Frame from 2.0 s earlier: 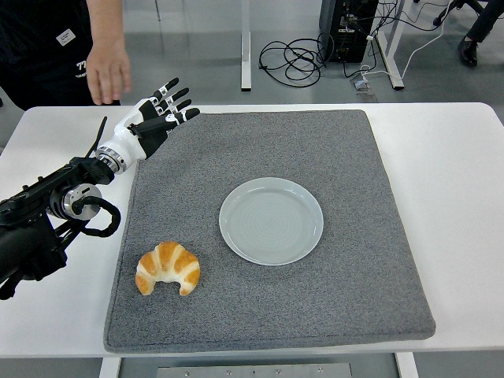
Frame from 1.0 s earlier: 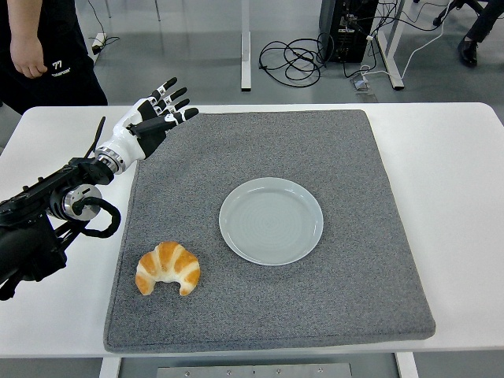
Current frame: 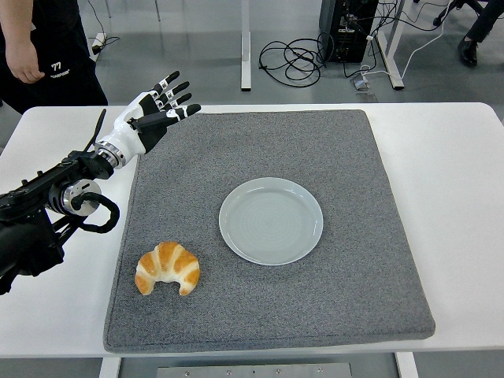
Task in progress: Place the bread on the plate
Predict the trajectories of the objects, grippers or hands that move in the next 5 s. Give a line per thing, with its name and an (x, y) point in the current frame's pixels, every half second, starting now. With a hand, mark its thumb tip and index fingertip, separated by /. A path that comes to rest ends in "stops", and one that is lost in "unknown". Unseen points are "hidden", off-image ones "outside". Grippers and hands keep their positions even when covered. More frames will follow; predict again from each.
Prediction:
croissant bread: (168, 267) (168, 267) (168, 267) (168, 267) (168, 267) (168, 267) (168, 267) (168, 267) (168, 267) (154, 262) (147, 206)
black and white robot hand: (200, 107)/(178, 73) (204, 113)/(195, 56) (199, 128)/(214, 53) (180, 191)/(227, 118) (150, 232)/(210, 169) (145, 264)/(199, 205) (161, 288)/(210, 230) (161, 293)/(211, 237) (161, 286)/(202, 245) (158, 266)/(179, 248) (151, 209)/(172, 191)
human hand: (43, 76)/(36, 81) (53, 76)/(48, 82) (51, 74)/(44, 81) (41, 69)/(35, 77) (48, 65)/(42, 74) (63, 70)/(57, 77) (43, 73)/(37, 78) (70, 71)/(64, 77) (57, 68)/(52, 74) (64, 70)/(59, 76) (60, 72)/(56, 78)

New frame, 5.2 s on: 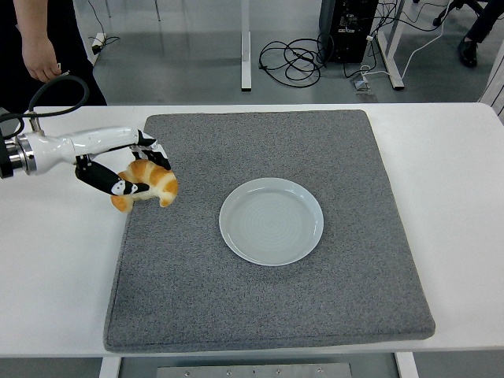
croissant bread: (145, 184) (208, 135) (266, 156) (270, 194) (275, 215) (277, 215) (271, 213) stops
black and white robot hand: (148, 187)/(169, 169) (212, 139)/(235, 121) (270, 160)/(294, 146) (274, 198)/(297, 185) (279, 219)/(299, 205) (282, 218)/(303, 202) (264, 220)/(301, 173) (252, 178)/(278, 116) (230, 118)/(230, 56) (207, 96)/(190, 47) (190, 105)/(170, 65)
human hand: (59, 72)/(54, 79) (54, 69)/(49, 77) (62, 73)/(57, 80) (64, 74)/(59, 80) (64, 75)/(58, 80) (65, 75)/(60, 80) (66, 74)/(61, 80) (64, 74)/(58, 80) (64, 75)/(58, 80) (72, 70)/(67, 77) (78, 66)/(73, 74)

